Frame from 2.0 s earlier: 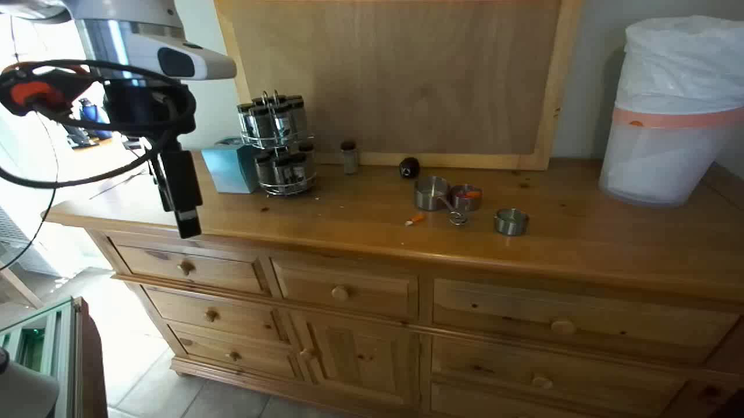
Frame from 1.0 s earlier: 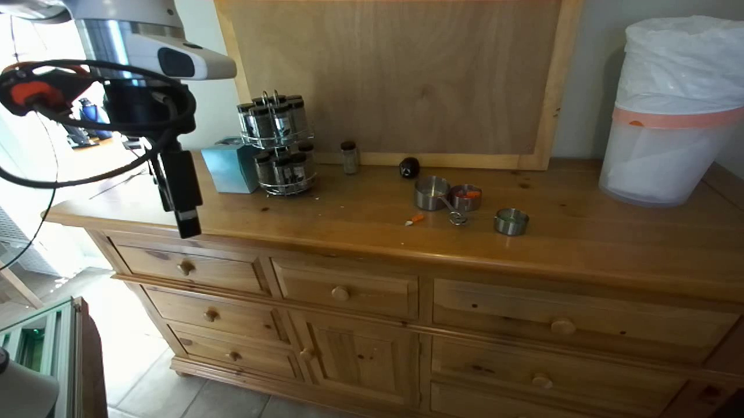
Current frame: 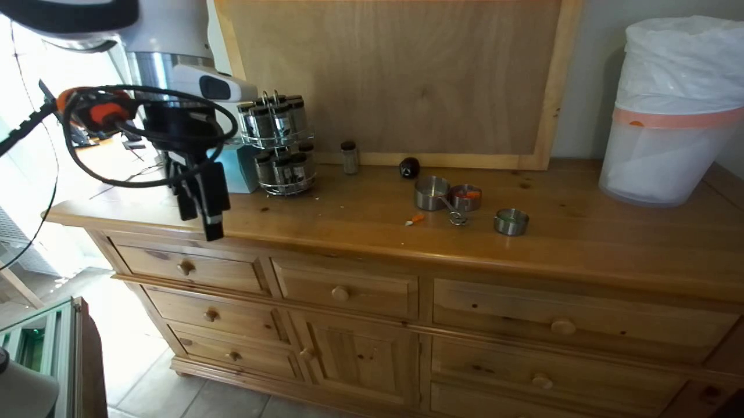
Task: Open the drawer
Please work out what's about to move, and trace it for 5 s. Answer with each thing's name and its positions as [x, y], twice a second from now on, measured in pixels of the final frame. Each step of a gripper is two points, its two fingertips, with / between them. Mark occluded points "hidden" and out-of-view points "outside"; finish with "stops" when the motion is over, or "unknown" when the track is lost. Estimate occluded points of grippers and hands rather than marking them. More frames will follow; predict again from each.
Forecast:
gripper: [217, 237]/[194, 219] [244, 270]/[206, 253] [275, 274]/[236, 254] [279, 275]/[240, 255] [285, 281]/[246, 264] [293, 296]/[255, 280] [325, 284]/[288, 277] [326, 284]/[289, 277] [342, 286]/[308, 277] [348, 300]/[314, 292] [344, 297]/[315, 292]

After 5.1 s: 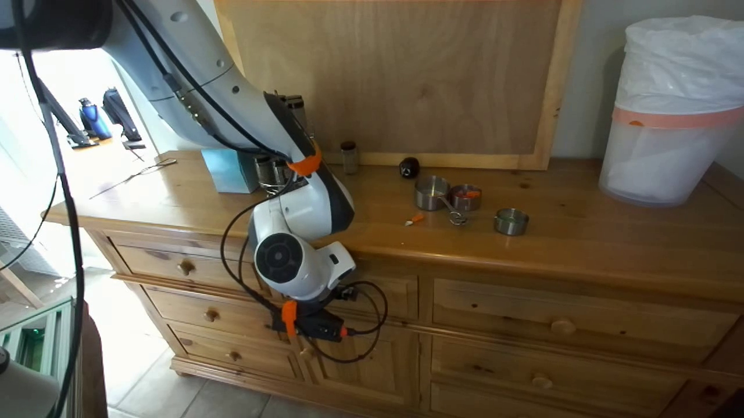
wooden drawer with round knob: [345, 289] [345, 289] [345, 289] [345, 289] [345, 289] [345, 289] [345, 289] [345, 290] [341, 299] [334, 316] [329, 328]
gripper: [345, 297]/[318, 293] [341, 295]/[330, 294] [332, 294]/[323, 293] [337, 287]/[311, 284] [357, 281]/[323, 278] [357, 290]/[324, 285] [349, 296]/[328, 292] [347, 296]/[330, 293] [342, 314]/[324, 311] [329, 349]/[310, 345] [320, 376]/[300, 370]

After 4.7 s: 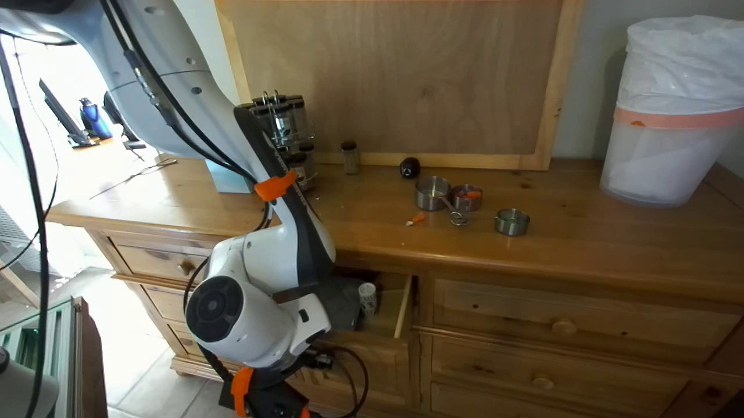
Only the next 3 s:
wooden drawer with round knob: [331, 324] [327, 332] [323, 339] [319, 345] stops
gripper: [324, 365]/[304, 360] [319, 381]/[298, 374] [313, 396]/[293, 387] outside/[282, 415] outside [288, 414]/[246, 399] [279, 353]/[238, 350]

